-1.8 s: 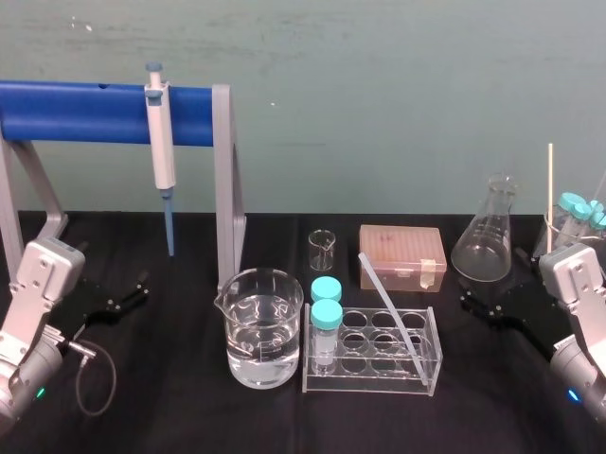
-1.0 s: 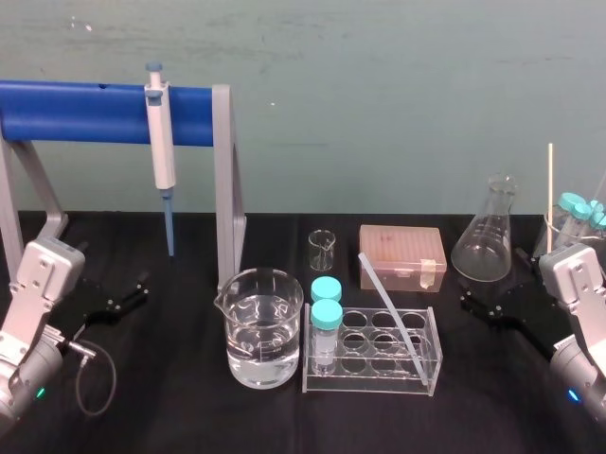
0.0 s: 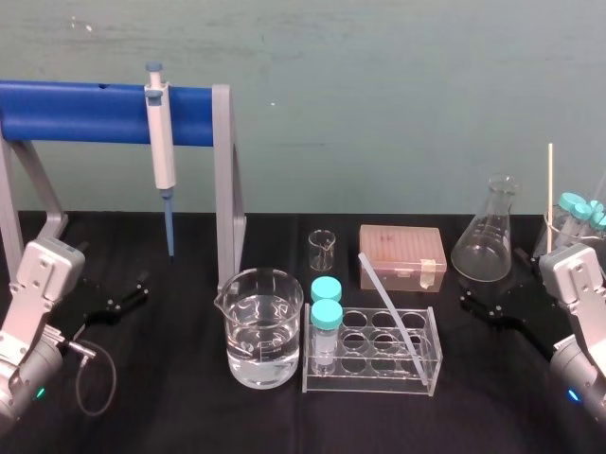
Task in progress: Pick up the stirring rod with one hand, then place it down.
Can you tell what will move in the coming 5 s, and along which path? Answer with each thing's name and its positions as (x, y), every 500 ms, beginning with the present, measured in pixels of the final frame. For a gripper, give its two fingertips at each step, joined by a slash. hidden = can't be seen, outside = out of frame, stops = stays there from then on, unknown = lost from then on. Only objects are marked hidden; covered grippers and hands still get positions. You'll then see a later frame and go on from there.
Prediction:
translucent white stirring rod: (395, 319) (395, 319) (395, 319) (395, 319) (395, 319) (395, 319) (397, 317) (400, 309) (409, 275) (431, 224) (445, 180)
robot's right gripper: (460, 283)/(512, 257) (443, 265)/(490, 238) (393, 292)/(431, 256) (365, 311)/(401, 273) (354, 303)/(392, 266) (359, 298)/(388, 269) (370, 290)/(381, 278) (375, 284)/(378, 281) (394, 250)/(398, 247) (427, 178)/(431, 175) (438, 144)/(442, 141)

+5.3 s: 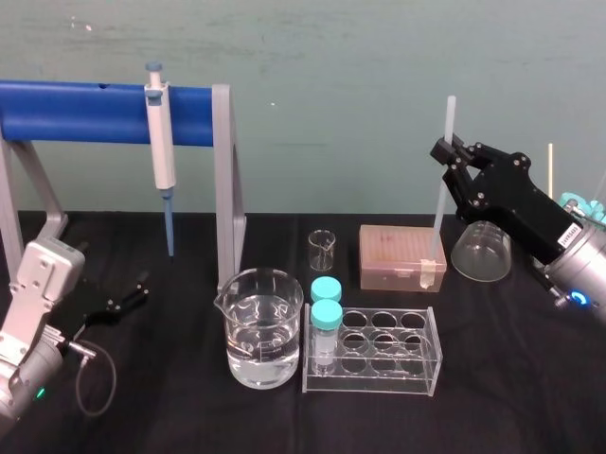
translucent white stirring rod: (443, 181) (440, 188) (440, 190) (439, 193) (438, 195) (438, 195) (438, 195) (437, 201) (437, 205) (430, 237) (423, 269)
robot's right gripper: (435, 147)/(439, 144) (432, 154)/(436, 151) (432, 157)/(436, 154) (431, 160)/(435, 156) (430, 162)/(434, 159) (429, 162)/(433, 159) (430, 162)/(434, 159) (427, 167)/(431, 164) (427, 174)/(430, 171) (416, 236)/(419, 232) (414, 245)/(417, 241)

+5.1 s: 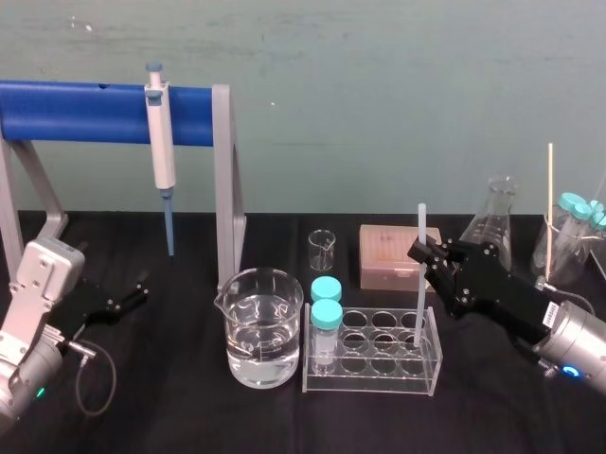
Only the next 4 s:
translucent white stirring rod: (421, 275) (414, 295) (411, 305) (412, 307) (402, 314) (395, 320) stops
robot's right gripper: (411, 249)/(414, 245) (403, 268)/(406, 264) (398, 281)/(400, 277) (398, 282)/(400, 279) (390, 286)/(401, 270) (383, 296)/(407, 261) (436, 245)/(481, 226) (465, 263)/(515, 255) (466, 262)/(516, 255)

